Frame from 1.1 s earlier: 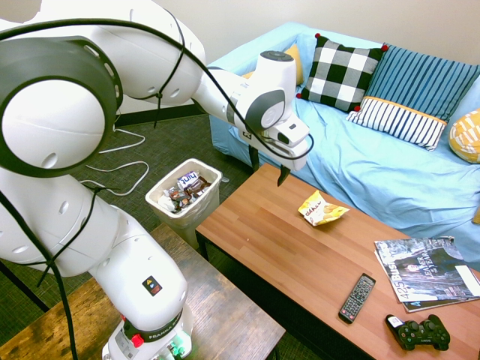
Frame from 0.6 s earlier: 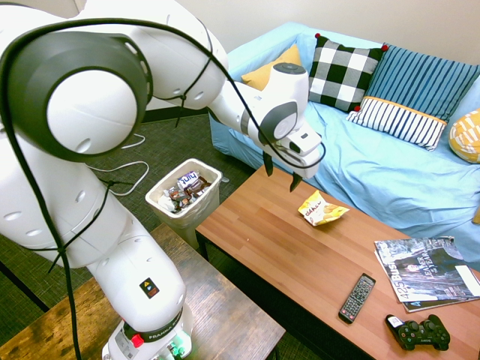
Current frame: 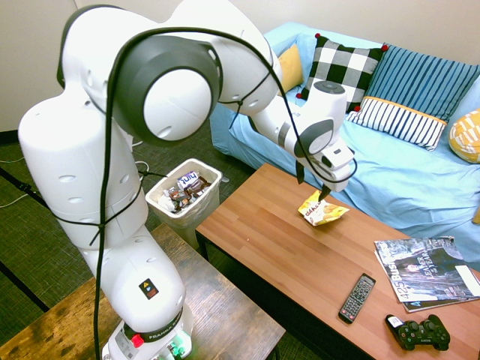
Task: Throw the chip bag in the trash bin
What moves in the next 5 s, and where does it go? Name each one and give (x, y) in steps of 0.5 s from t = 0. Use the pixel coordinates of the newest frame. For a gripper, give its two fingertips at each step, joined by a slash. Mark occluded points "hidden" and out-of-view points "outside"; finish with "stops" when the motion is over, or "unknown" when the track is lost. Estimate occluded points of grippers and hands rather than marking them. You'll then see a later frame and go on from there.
yellow chip bag: (323, 209) (323, 209) (323, 209) (323, 209) (323, 209) (323, 209) (322, 209) (319, 207) (309, 198) (267, 183) (225, 168)
gripper: (321, 198)/(303, 181) (330, 206)/(314, 189) (345, 212)/(329, 195) (347, 216)/(332, 199) (338, 222)/(324, 204) (333, 226)/(319, 208) (331, 225)/(322, 212) (329, 222)/(325, 216) (323, 206)/(319, 200) (272, 149)/(272, 149) (218, 146)/(218, 146)

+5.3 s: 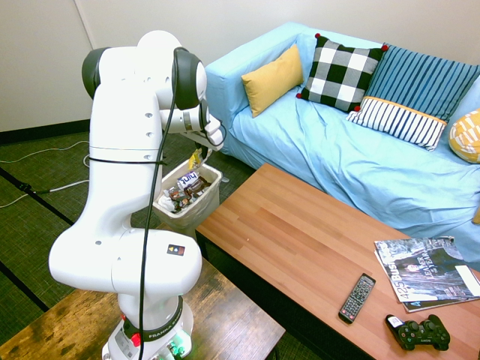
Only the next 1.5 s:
yellow chip bag: (197, 158) (187, 177) (185, 189) (185, 193)
gripper: (205, 155)/(205, 155) (194, 176)/(194, 176) (194, 179)/(191, 178) (196, 172)/(188, 170)

